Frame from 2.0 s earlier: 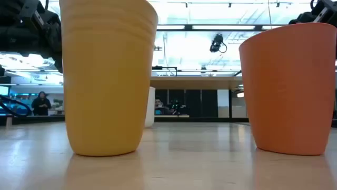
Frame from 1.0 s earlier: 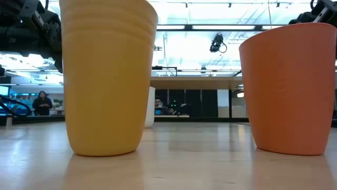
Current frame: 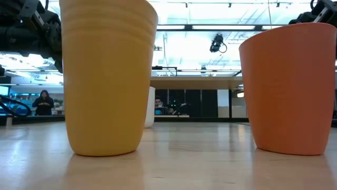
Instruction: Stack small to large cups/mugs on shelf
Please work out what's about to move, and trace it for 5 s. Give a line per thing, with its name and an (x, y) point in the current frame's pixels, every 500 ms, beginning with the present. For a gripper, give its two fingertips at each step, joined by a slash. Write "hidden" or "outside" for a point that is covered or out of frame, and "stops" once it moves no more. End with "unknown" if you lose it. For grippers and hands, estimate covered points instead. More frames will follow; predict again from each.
robot's left gripper: (91, 48)/(90, 46) (91, 33)/(91, 30) (91, 23)/(90, 21) (92, 29)/(91, 27) (90, 33)/(89, 29) (88, 30)/(87, 26) (96, 34)/(96, 33) (99, 32)/(99, 29) stops
robot's right gripper: (267, 38)/(264, 43) (267, 38)/(264, 43) (261, 28)/(259, 34) (265, 9)/(263, 15) outside (305, 6)/(305, 13) (307, 14)/(308, 21) outside outside outside outside

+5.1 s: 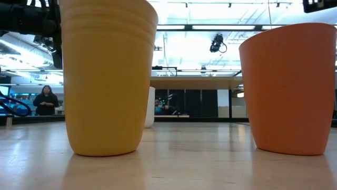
orange plastic cup: (289, 89) (289, 89) (289, 89) (289, 89) (289, 89) (288, 87) (287, 87) (283, 80) (276, 65) (265, 47) (249, 37)
robot's right gripper: outside outside/(322, 5) (294, 15)/(296, 23) (285, 31)/(287, 38) (287, 33)/(290, 40) (292, 46)/(293, 53) (292, 62)/(293, 68) (281, 64)/(282, 66) (280, 63)/(280, 63) (267, 31)/(267, 31) (249, 24)/(249, 24)

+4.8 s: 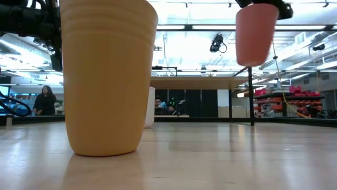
orange plastic cup: (255, 34) (236, 44) (217, 53) (215, 51) (214, 50) (218, 55) (220, 57) (220, 58) (222, 59) stops
robot's right gripper: (260, 29)/(260, 29) (228, 21)/(228, 21) (223, 46)/(223, 46) (221, 45)/(221, 45) (220, 44)/(220, 44) (224, 50)/(224, 50) (225, 51)/(225, 51) (225, 51)/(225, 51) (227, 55)/(227, 55) (227, 53)/(228, 54) (226, 53)/(229, 54)

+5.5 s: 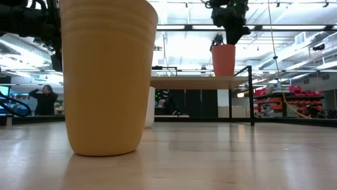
robot's left gripper: (99, 36)/(99, 35) (99, 36)/(99, 34) (99, 36)/(99, 34) (99, 36)/(99, 34) (99, 36)/(99, 35) (87, 37)/(87, 37) (71, 23)/(71, 21) (61, 7)/(61, 6) outside outside (114, 9)/(118, 1)
robot's right gripper: (229, 44)/(232, 46) (245, 11)/(248, 14) outside outside/(266, 1) (274, 6)/(274, 15) (287, 30)/(288, 38) (287, 38)/(288, 46) (287, 38)/(288, 46) (290, 39)/(291, 48) (290, 43)/(292, 51) (294, 54)/(296, 60)

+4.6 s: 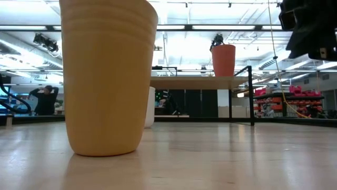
tall yellow plastic cup: (107, 73) (107, 73) (107, 73) (105, 73) (105, 73) (104, 73) (104, 73) (104, 73) (104, 73) (106, 71) (115, 60)
robot's left gripper: outside (115, 9)/(119, 1) (106, 34)/(109, 30) (111, 20)/(114, 15) (95, 25)/(98, 21) (101, 36)/(103, 33) (102, 29)/(105, 26) (108, 29)/(109, 27) (105, 37)/(109, 31) (103, 48)/(107, 43) (103, 51)/(105, 49)

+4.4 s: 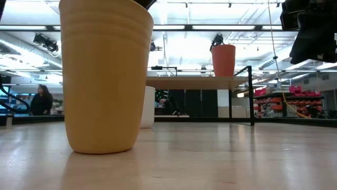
tall yellow plastic cup: (104, 73) (113, 62) (123, 51) (143, 24) (159, 21) (162, 43) (157, 45) (154, 47) (152, 52) (150, 56) (151, 56)
robot's left gripper: (103, 45)/(108, 40) (102, 53)/(105, 49) (104, 50)/(104, 50) (127, 13)/(128, 13) (149, 6)/(149, 6) (151, 37)/(151, 37) (144, 38)/(144, 38) (143, 39)/(143, 39) (140, 47)/(140, 47) stops
robot's right gripper: (294, 54)/(295, 60) (294, 54)/(296, 61) (294, 54)/(296, 61) (293, 54)/(294, 61) (293, 54)/(294, 60) (291, 51)/(292, 58) (288, 47)/(289, 54) (290, 46)/(292, 54) stops

